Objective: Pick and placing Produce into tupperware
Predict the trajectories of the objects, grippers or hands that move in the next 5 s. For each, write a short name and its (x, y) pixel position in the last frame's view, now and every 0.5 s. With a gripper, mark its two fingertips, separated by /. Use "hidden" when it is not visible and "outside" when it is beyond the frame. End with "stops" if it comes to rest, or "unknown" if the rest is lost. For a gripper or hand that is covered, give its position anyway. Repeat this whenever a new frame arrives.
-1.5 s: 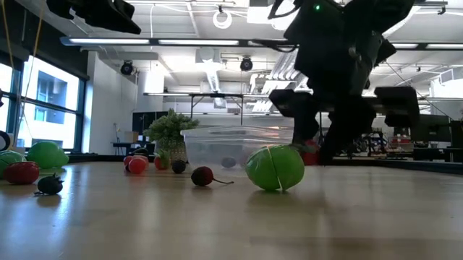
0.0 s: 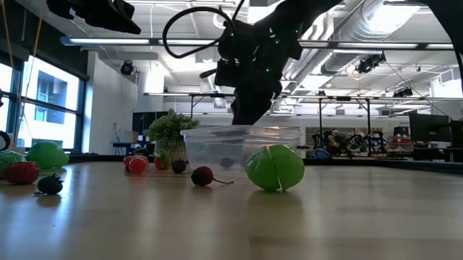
red toy fruit: (251, 157) (256, 158) (261, 160) (262, 161) (261, 161) (260, 162) hidden hidden hidden hidden hidden
clear plastic tupperware: (241, 151) (246, 151) (252, 151) stops
small dark berry: (228, 162) (233, 163) (239, 163) (240, 163) (239, 163) stops
robot's right gripper: (233, 139)/(231, 141) (245, 151)/(241, 152) (272, 159)/(265, 160) (258, 156)/(251, 157) (257, 158)/(248, 156) (256, 151)/(247, 149) (262, 105)/(257, 109) (268, 30)/(281, 42) outside/(311, 2) (242, 71)/(274, 83) (249, 103)/(282, 111)

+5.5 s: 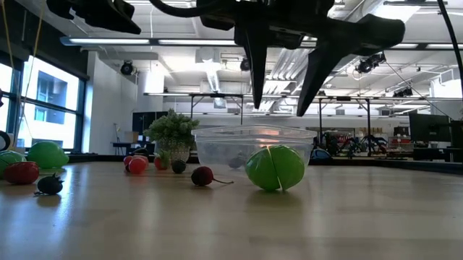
robot's right gripper: (263, 111)/(301, 118) (267, 110)/(305, 117) (261, 114)/(299, 122) (254, 136)/(295, 144) (254, 140)/(318, 149) (248, 159)/(314, 167) (240, 182)/(307, 190) (245, 183)/(312, 189) (248, 185)/(315, 190) (252, 185)/(310, 190) (255, 185)/(303, 189)

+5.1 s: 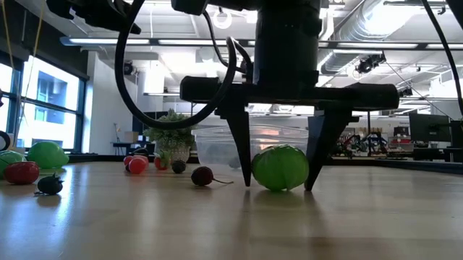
green toy cabbage: (280, 168) (263, 167) (247, 151) (242, 71) (253, 12) (248, 69) (243, 126) (244, 142) (243, 144) (242, 150) (240, 159)
robot's right gripper: (254, 185)/(302, 189) (240, 184)/(287, 188) (219, 184)/(264, 188) (210, 62)/(248, 85) (236, 6)/(255, 23) (245, 98)/(261, 105) (237, 141)/(252, 145) (230, 151)/(245, 155) stops

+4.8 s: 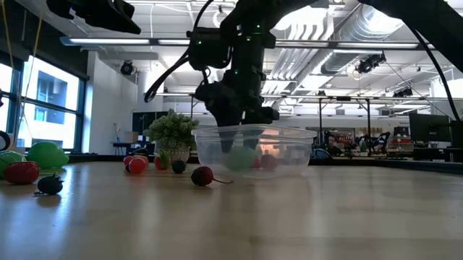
robot's right gripper: (228, 152)/(247, 154) (233, 137)/(251, 140) (237, 58)/(253, 67) outside (183, 28)/(187, 49) (203, 141)/(199, 144) (206, 167)/(202, 165) (212, 180)/(208, 178) (206, 178)/(204, 177) (213, 180)/(211, 178) (204, 178)/(204, 177)

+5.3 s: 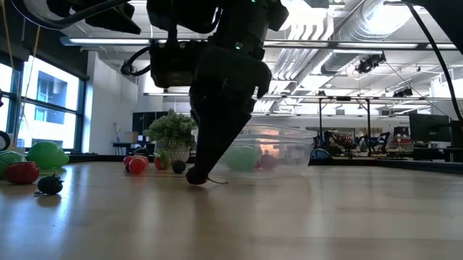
dark red cherry with stem: (198, 176) (189, 168) (168, 58) (218, 81) (240, 108) (255, 136) (267, 157) (274, 166) stops
robot's right gripper: (204, 178)/(203, 177) (197, 169)/(197, 169) (174, 63)/(175, 64) (231, 82)/(231, 82) (253, 127)/(253, 128) (261, 142)/(261, 142) (265, 153)/(266, 154) (262, 144)/(264, 145) (265, 47)/(267, 50) (290, 3)/(292, 11) outside

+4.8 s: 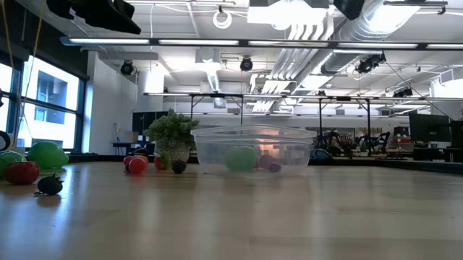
robot's left gripper: (140, 33)/(140, 33) (140, 33)/(140, 33) (140, 33)/(140, 33) (140, 33)/(140, 33) (140, 33)/(140, 33) (140, 33)/(140, 33) (138, 27)/(138, 27) (140, 34)/(140, 34) (95, 46)/(95, 46) (68, 62)/(68, 62) (30, 100)/(30, 100)
robot's right gripper: outside outside outside (341, 14)/(341, 16) (347, 30)/(347, 32) stops

